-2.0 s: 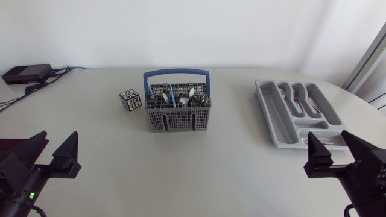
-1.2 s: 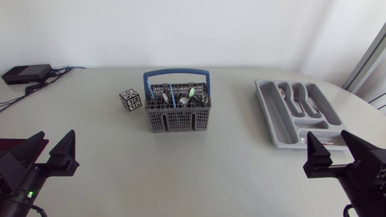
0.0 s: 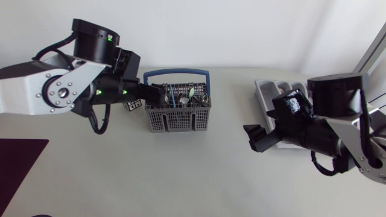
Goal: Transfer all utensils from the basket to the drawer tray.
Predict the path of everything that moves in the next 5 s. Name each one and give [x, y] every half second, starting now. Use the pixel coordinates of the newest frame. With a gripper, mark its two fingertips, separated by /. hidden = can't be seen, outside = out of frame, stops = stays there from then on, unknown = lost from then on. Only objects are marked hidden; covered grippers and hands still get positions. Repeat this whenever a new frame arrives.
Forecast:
light blue straw: [174, 103] [174, 103] [174, 103] [175, 84] [176, 65] [195, 92] [200, 99] [199, 100] [234, 100] [285, 103] [280, 121]
robot's left gripper: [142, 85]/[168, 93] [162, 83]/[186, 91] [164, 82]/[187, 91] [162, 71]/[186, 79] [153, 21]/[185, 27] [186, 64]/[214, 64] [189, 66]/[216, 65] [190, 60]/[217, 58] [144, 12]/[164, 7] [126, 69]/[144, 72] [131, 81]/[149, 88]
robot's right gripper: [243, 129]/[268, 115] [233, 130]/[255, 115] [231, 126]/[253, 111] [224, 132]/[245, 115] [219, 135]/[239, 116] [202, 111]/[222, 93] [196, 112]/[204, 104] [197, 110]/[198, 110] [230, 118]/[230, 118] [281, 113]/[281, 113] [280, 124]/[284, 124]

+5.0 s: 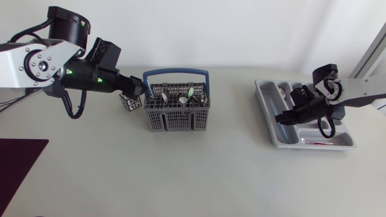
robot's left gripper: [131, 81]/[149, 88] [137, 82]/[155, 96] [152, 88]/[170, 95] [158, 96]/[176, 97] [169, 98]/[172, 98] [169, 91]/[171, 91] [165, 79]/[167, 79] [161, 91]/[168, 91] [165, 96]/[172, 97] [169, 101]/[171, 102] [170, 100]/[170, 100]
robot's right gripper: [280, 124]/[284, 124] [276, 127]/[290, 124] [272, 127]/[288, 123] [270, 126]/[287, 122] [268, 127]/[285, 121] [265, 130]/[282, 124] [264, 130]/[281, 124] [263, 133]/[280, 127] stops

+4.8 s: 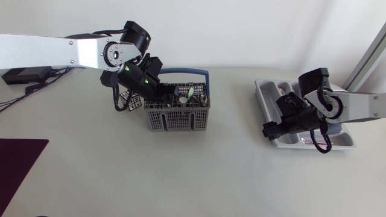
small metal spoon: [169, 110] [168, 105] [163, 90] [187, 93] [212, 127] [217, 137] [218, 140] [228, 142] [271, 130] [312, 128] [320, 138]
robot's left gripper: [171, 102]/[171, 102] [168, 92]/[168, 92] [159, 75]/[159, 75] [180, 82]/[181, 82] [209, 126]/[210, 126] [215, 134]/[215, 134] [215, 134]/[215, 134] [211, 117]/[218, 123] [185, 71]/[193, 75] [183, 81]/[199, 96] [180, 82]/[194, 100]
robot's right gripper: [263, 134]/[280, 128] [261, 134]/[278, 128] [260, 127]/[278, 119] [244, 126]/[262, 110] [222, 148]/[236, 123] [215, 146]/[221, 132] [213, 146]/[214, 145] [215, 152]/[215, 152] [267, 128]/[267, 128] [314, 127]/[314, 127] [323, 140]/[323, 139]

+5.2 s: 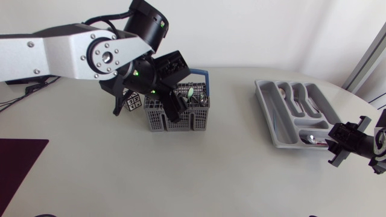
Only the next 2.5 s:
robot's left gripper: [178, 86]/[188, 107] [181, 87]/[185, 109] [182, 86]/[184, 101] [183, 94]/[183, 98] [182, 96]/[182, 97] [182, 85]/[182, 86]
robot's right gripper: [325, 142]/[331, 134] [323, 139]/[341, 118] [306, 144]/[323, 122] [304, 145]/[321, 122] stops

